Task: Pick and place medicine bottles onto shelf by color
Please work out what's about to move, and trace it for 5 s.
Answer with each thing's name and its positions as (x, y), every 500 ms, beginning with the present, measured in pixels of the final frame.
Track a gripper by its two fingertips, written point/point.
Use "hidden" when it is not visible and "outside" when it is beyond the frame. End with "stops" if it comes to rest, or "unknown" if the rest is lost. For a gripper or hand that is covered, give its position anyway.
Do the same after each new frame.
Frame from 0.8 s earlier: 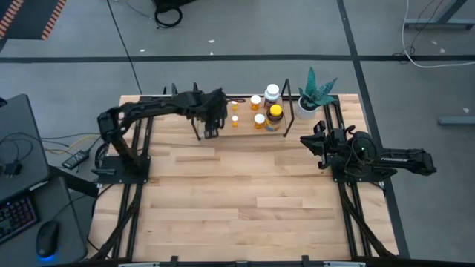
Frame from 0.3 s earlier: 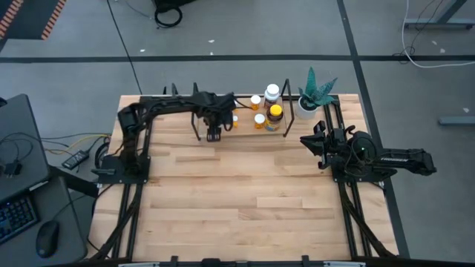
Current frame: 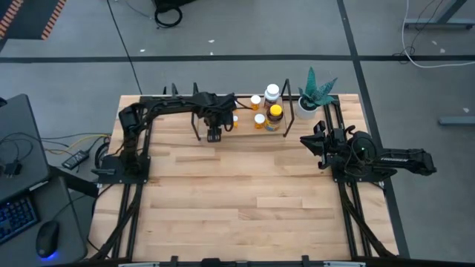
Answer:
robot's left gripper: (216, 123)/(217, 133) (214, 117)/(215, 131) (222, 104)/(224, 120) (213, 114)/(217, 128) (207, 138)/(209, 150) (194, 145)/(195, 153) (185, 148)/(185, 153) stops
robot's right gripper: (300, 140)/(300, 137) (300, 140)/(300, 137) (300, 140)/(300, 137) (300, 140)/(300, 137) (300, 140)/(300, 137) (300, 140)/(300, 137) (300, 140)/(300, 137) (300, 140)/(300, 137) (300, 140)/(300, 137) (300, 140)/(299, 138) (293, 150)/(293, 148)

